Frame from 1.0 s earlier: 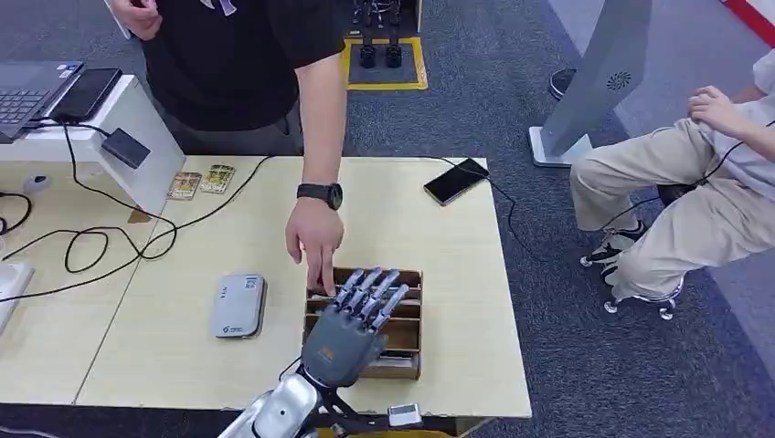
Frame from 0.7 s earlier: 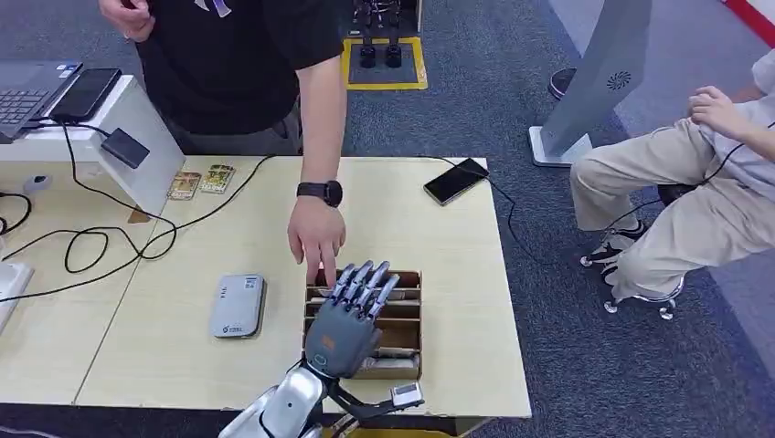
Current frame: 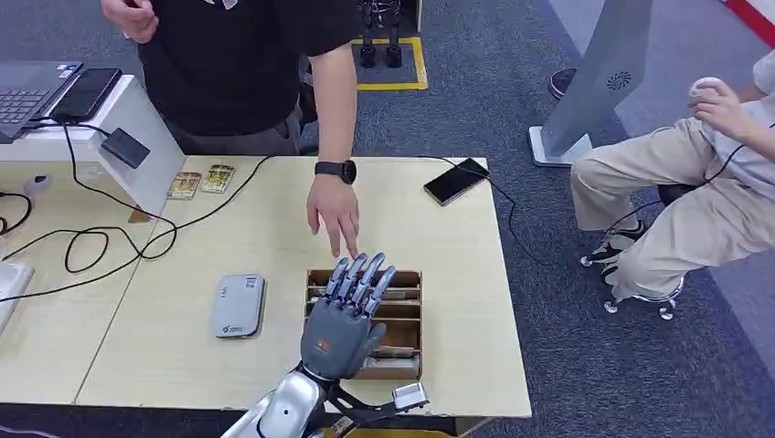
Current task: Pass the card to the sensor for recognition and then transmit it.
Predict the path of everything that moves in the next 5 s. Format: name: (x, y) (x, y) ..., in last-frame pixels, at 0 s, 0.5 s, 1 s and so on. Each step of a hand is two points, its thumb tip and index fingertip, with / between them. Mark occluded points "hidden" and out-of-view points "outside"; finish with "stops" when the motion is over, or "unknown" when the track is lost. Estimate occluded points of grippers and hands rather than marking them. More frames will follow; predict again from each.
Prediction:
small yellow printed card: (335, 294) hidden (335, 294) (335, 294) (335, 294) (335, 294) (337, 295) (340, 298) (341, 302) (324, 299) (291, 273)
wooden compartment box: (363, 324) (363, 324) (363, 324) (363, 324) (363, 324) (363, 324) (364, 325) (366, 325) (368, 332) (372, 342) (372, 342)
white rounded handheld device: (706, 90) (713, 86) (700, 93) (693, 106) (696, 106) (693, 113) (690, 118) (695, 106) (708, 78) (718, 59) (713, 53)
five-fingered robot hand: (384, 327)/(392, 267) (381, 321)/(385, 260) (358, 302)/(348, 241) (323, 290)/(293, 224) (334, 302)/(316, 238) (335, 303)/(327, 257) (334, 301)/(338, 284) (337, 300)/(345, 287) (337, 299)/(344, 287) (311, 287)/(320, 279) (272, 263)/(282, 256)
standing person's right hand (image side, with watch): (314, 232)/(337, 255) (328, 253)/(348, 263) (310, 242)/(335, 266) (320, 246)/(341, 266) (318, 242)/(343, 266) (321, 241)/(342, 263) (325, 238)/(345, 259) (327, 234)/(342, 254) (328, 227)/(336, 245) (323, 221)/(324, 234) (308, 222)/(309, 232)
seated person's hand: (714, 82)/(696, 86) (723, 80)/(702, 83) (708, 86)/(690, 91) (701, 100)/(682, 105) (705, 102)/(685, 105) (700, 105)/(681, 112) (696, 108)/(677, 117) (703, 98)/(683, 106) (720, 77)/(698, 80) (732, 63)/(706, 61) (725, 54)/(699, 55)

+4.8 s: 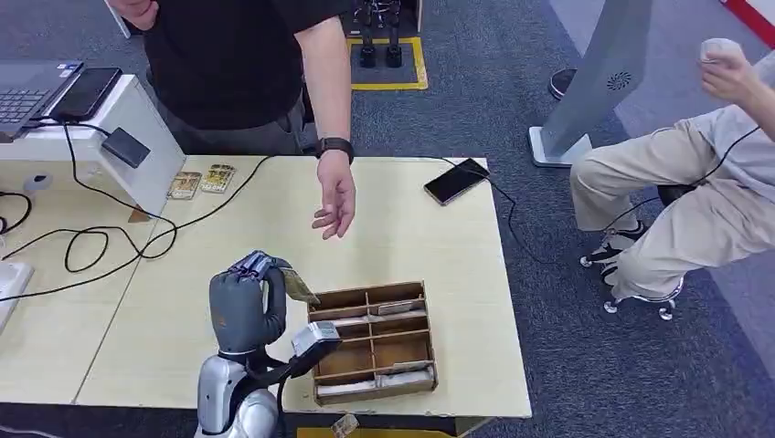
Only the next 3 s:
small yellow printed card: (297, 286) (283, 255) (275, 229) (293, 218) (236, 193) (188, 180) (183, 188)
white rounded handheld device: (721, 52) (702, 55) (696, 57) (736, 56) hidden hidden hidden
five-fingered robot hand: (275, 271)/(287, 266) (268, 251)/(274, 242) (265, 232)/(258, 218) (275, 221)/(231, 197) (259, 222)/(191, 200) (186, 230)/(124, 212) (99, 238)/(62, 221)
standing person's left hand (image side): (151, 1)/(156, 6) (151, 1)/(156, 6) (150, 1)/(155, 6) (145, 1)/(150, 6) (120, 3)/(122, 10) (94, 5)/(97, 15) (82, 7)/(90, 18)
standing person's right hand (image side, with watch): (317, 217)/(314, 226) (295, 230)/(301, 240) (282, 238)/(294, 248) (304, 223)/(312, 229) (246, 188)/(252, 194) (190, 169)/(196, 177) (174, 177)/(183, 188)
seated person's hand: (734, 56)/(707, 53) (712, 52)/(686, 59) (703, 49)/(676, 63) (746, 49)/(715, 62) outside outside outside

